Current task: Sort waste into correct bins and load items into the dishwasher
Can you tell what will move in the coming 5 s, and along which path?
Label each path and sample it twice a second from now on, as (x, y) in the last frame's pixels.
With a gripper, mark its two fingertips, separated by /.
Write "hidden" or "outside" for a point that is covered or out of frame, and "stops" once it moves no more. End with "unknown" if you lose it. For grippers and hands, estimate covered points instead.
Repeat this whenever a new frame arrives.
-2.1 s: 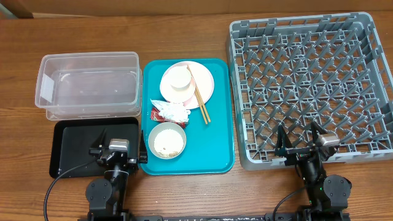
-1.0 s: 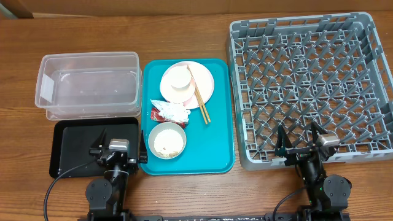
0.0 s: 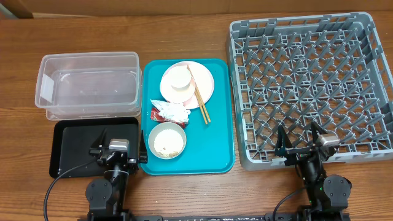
robot's left gripper: (107, 128)/(141, 131) (107, 128)/(141, 131) (107, 128)/(141, 131) (109, 127)/(143, 131) (122, 120)/(157, 134) (114, 93)/(153, 115) (138, 95)/(164, 92) (161, 102)/(161, 102) (154, 101)/(171, 101) (159, 104)/(177, 103) (162, 110)/(177, 110)

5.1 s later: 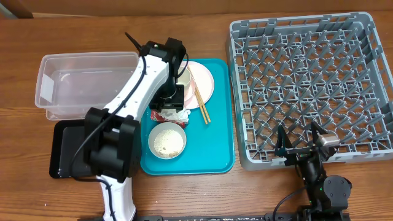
crumpled white napkin: (171, 111) (172, 112) (174, 112) (159, 100) (126, 91) (94, 82) (99, 89) (99, 95) stops
robot's left gripper: (162, 111)/(177, 111) (162, 113)/(173, 113) (166, 115)/(166, 115) (165, 92)/(165, 92) (122, 79)/(122, 79) (83, 84)/(83, 84) (91, 91)/(92, 91) (89, 93)/(100, 86) (127, 91)/(127, 91) (178, 106)/(181, 106) (190, 118)/(190, 118)

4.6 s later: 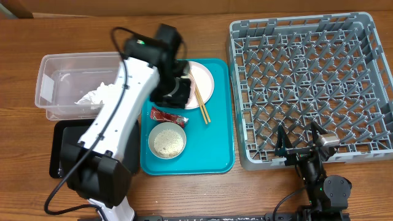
grey bowl: (167, 141) (167, 141) (167, 141) (167, 141) (167, 141) (168, 142) (171, 147) (175, 153) stops
white rice: (168, 143) (168, 143) (168, 143) (168, 143) (168, 143) (169, 144) (172, 150) (176, 155) stops
robot's left gripper: (185, 107)/(188, 107) (183, 118)/(184, 118) (155, 118)/(163, 115) (156, 117)/(164, 114) (156, 122)/(156, 122) (157, 123)/(157, 123) (158, 130)/(158, 130) (169, 133)/(169, 133) (161, 123)/(174, 119) (165, 119)/(172, 116) (168, 120)/(175, 117)

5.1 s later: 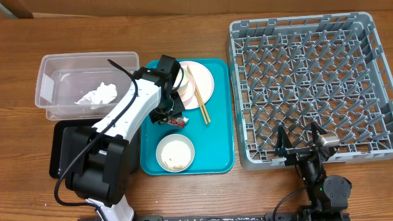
red foil wrapper: (169, 117) (169, 117) (173, 120) (176, 120) (172, 113) (146, 91) (113, 83) (114, 93) stops
robot's left gripper: (168, 120)/(175, 117) (168, 120)/(175, 117) (170, 123)/(172, 121) (171, 122)/(171, 122) (168, 122)/(168, 122) (142, 83)/(142, 83) (100, 85)/(100, 85) (103, 92)/(105, 90) (113, 82)/(114, 81) (169, 98)/(169, 98) (201, 139)/(207, 140)

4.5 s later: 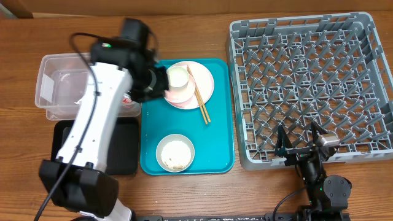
grey bowl: (175, 153) (175, 153) (175, 153) (175, 153) (175, 153) (174, 153) (169, 152) (166, 144) stops
white rice: (176, 155) (176, 155) (176, 155) (176, 155) (175, 155) (175, 155) (170, 154) (167, 147) stops
robot's left gripper: (169, 98)/(169, 98) (201, 139)/(207, 140) (195, 153)/(198, 154) (192, 151)/(200, 152) (190, 149)/(196, 150) (188, 154)/(194, 154) (184, 152)/(187, 152) (182, 141)/(184, 141) (180, 144)/(182, 144) stops

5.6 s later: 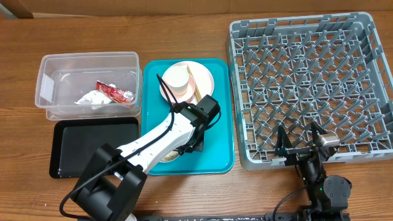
grey bowl: (164, 144) (165, 138) (152, 133) (135, 128) (112, 126) (95, 126) (94, 126) (91, 125) (86, 125) (89, 127) (93, 125)
white rice: (165, 147) (166, 141) (152, 135) (134, 130) (110, 130) (91, 132) (91, 135) (94, 145) (90, 149) (89, 152) (91, 153)
robot's left gripper: (182, 147)/(182, 147) (184, 140)/(184, 140) (173, 127)/(174, 127) (149, 121)/(149, 121) (119, 116)/(119, 116) (100, 116)/(100, 116) (92, 118)/(92, 118) (88, 118)/(88, 118) (80, 119)/(80, 119) (84, 121)/(84, 121) (88, 120)/(88, 120)

